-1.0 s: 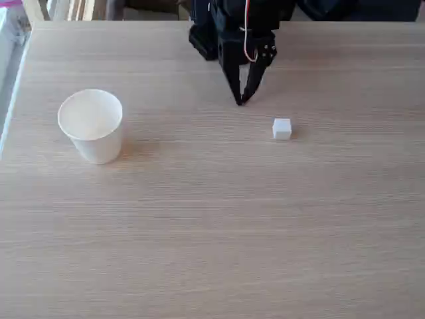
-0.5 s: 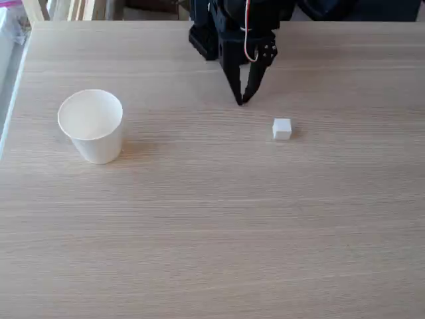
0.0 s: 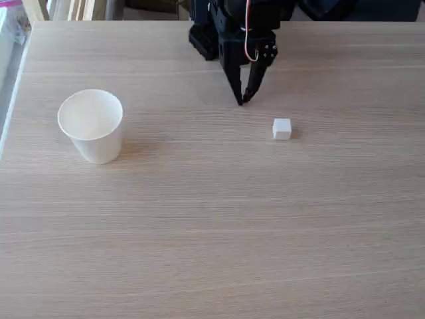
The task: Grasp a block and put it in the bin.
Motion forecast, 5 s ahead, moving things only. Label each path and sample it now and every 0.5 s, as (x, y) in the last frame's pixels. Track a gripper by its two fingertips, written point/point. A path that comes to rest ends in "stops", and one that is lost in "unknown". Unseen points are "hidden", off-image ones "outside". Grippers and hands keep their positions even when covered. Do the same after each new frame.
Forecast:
gripper: (242, 103)/(242, 103) (242, 103)/(242, 103) (253, 108)/(254, 108) (269, 105)/(290, 99) (276, 117)/(305, 109) (278, 125)/(308, 118) (274, 132)/(304, 126) (267, 131)/(298, 125) (271, 124)/(300, 118) (279, 126)/(307, 119) (281, 132)/(307, 125)

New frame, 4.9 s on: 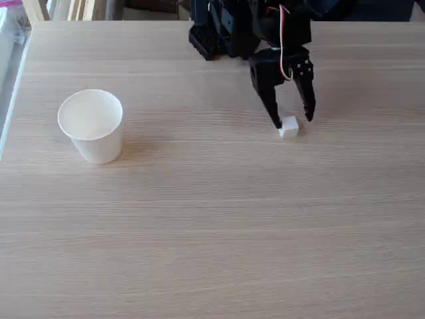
small white cube: (288, 127) (284, 130) (244, 127) (173, 117) (135, 111) (97, 105) (104, 122) (106, 130) stops
gripper: (281, 130)/(308, 123) (276, 135)/(288, 132) (254, 137)/(266, 136) (138, 102)/(151, 108) (104, 94)/(116, 101) (81, 102)/(92, 110) (78, 103)/(95, 116) (80, 104)/(97, 116) (205, 124)/(205, 124) (236, 118)/(236, 118) (235, 104)/(235, 104)

